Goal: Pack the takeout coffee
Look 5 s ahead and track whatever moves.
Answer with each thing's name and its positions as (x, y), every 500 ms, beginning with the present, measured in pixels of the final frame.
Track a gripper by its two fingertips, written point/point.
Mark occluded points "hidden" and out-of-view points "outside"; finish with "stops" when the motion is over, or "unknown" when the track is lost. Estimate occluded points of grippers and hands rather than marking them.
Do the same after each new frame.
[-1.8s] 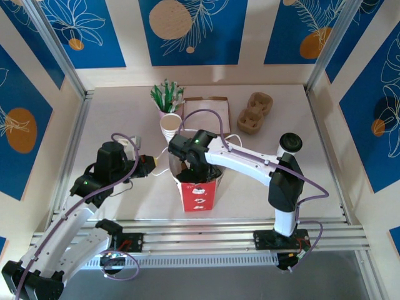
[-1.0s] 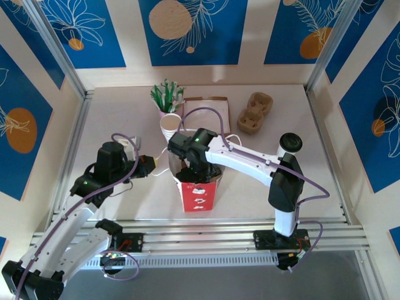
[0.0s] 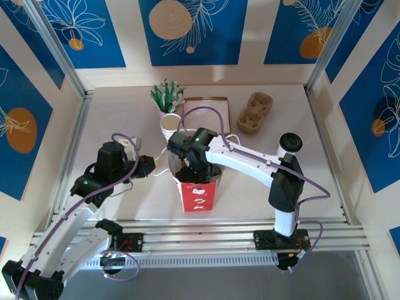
robot's left gripper: (156, 161)/(156, 161) (156, 161)/(156, 161) (156, 161)/(156, 161) (156, 161)/(156, 161) (156, 162)/(156, 162) (156, 162)/(156, 162) (156, 162)/(156, 162) (156, 162)/(156, 162) (156, 162)/(156, 162) (158, 157)/(158, 157) (160, 154)/(160, 154)
robot's right gripper: (187, 189)/(209, 177) (187, 189)/(209, 177) (187, 189)/(208, 177) (188, 189)/(208, 178) (190, 187)/(207, 178) (191, 186)/(207, 178) (192, 185)/(209, 177) (188, 179)/(207, 168) (186, 173)/(206, 162) (184, 160)/(205, 148) (260, 119)/(286, 126)

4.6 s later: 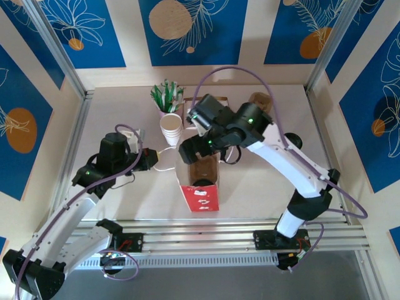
white coffee cup with black lid: (288, 147) (288, 147) (288, 147) (288, 147) (288, 147) (285, 145) (280, 139) (266, 129) (246, 119) (219, 134) (208, 148)
robot's left gripper: (159, 155)/(159, 155) (161, 154)/(161, 154) (164, 155)/(164, 155) (165, 154)/(165, 154) (166, 154)/(166, 154) (166, 155)/(166, 155) (167, 155)/(167, 155) (169, 155)/(169, 155) (174, 157)/(174, 157) stops
robot's right gripper: (187, 154)/(210, 143) (273, 122)/(298, 133) (280, 132)/(302, 144) (281, 136)/(302, 147) (280, 139)/(301, 149) (280, 139)/(297, 148) (274, 133)/(292, 141) (263, 127)/(283, 132) (248, 119)/(271, 118) (214, 141)/(236, 133) (201, 152)/(220, 140)

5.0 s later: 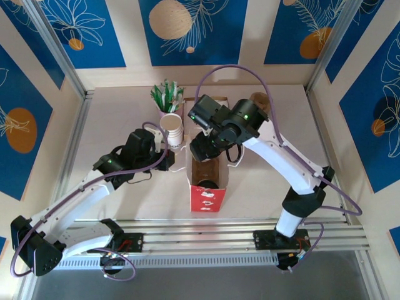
white coffee cup with black lid: (208, 148) (208, 151) (208, 154) (209, 157) (208, 158) (207, 157) (206, 157) (206, 158) (206, 159) (206, 161) (208, 163)
robot's right gripper: (201, 151)/(220, 140) (203, 153)/(222, 142) (203, 154)/(221, 143) (203, 157)/(221, 148) (202, 158)/(219, 149) (200, 158)/(217, 149) (200, 158)/(218, 150) (200, 159)/(217, 150) (200, 160)/(217, 151) (200, 164)/(217, 154) (204, 166)/(221, 157)

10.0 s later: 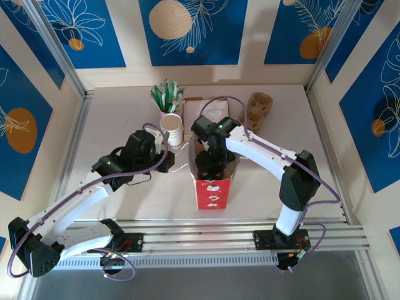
robot's right gripper: (206, 169)/(222, 161) (206, 165)/(223, 158) (205, 158)/(223, 151) (206, 158)/(223, 152) (206, 160)/(223, 153) (206, 161)/(223, 154) (206, 162)/(223, 155) (206, 162)/(223, 156) (206, 163)/(224, 157) (205, 165)/(225, 157) (205, 166)/(226, 158)

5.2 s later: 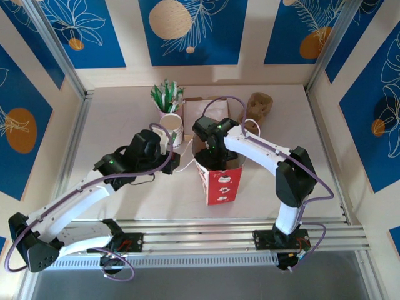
robot's left gripper: (180, 158)/(180, 158) (180, 159)/(180, 159) (180, 159)/(180, 159) (180, 159)/(180, 159) (180, 159)/(180, 159) (180, 157)/(181, 157) (176, 155)/(184, 157) (173, 148)/(186, 152) (161, 137)/(179, 143) (144, 129)/(168, 138) (120, 130)/(149, 138)
robot's right gripper: (205, 167)/(226, 158) (206, 167)/(227, 158) (204, 166)/(226, 157) (202, 160)/(225, 151) (201, 154)/(224, 145) (202, 149)/(226, 140) (205, 143)/(229, 134) (207, 139)/(231, 133) (209, 137)/(232, 132) (202, 124)/(224, 119) (184, 101)/(198, 98)

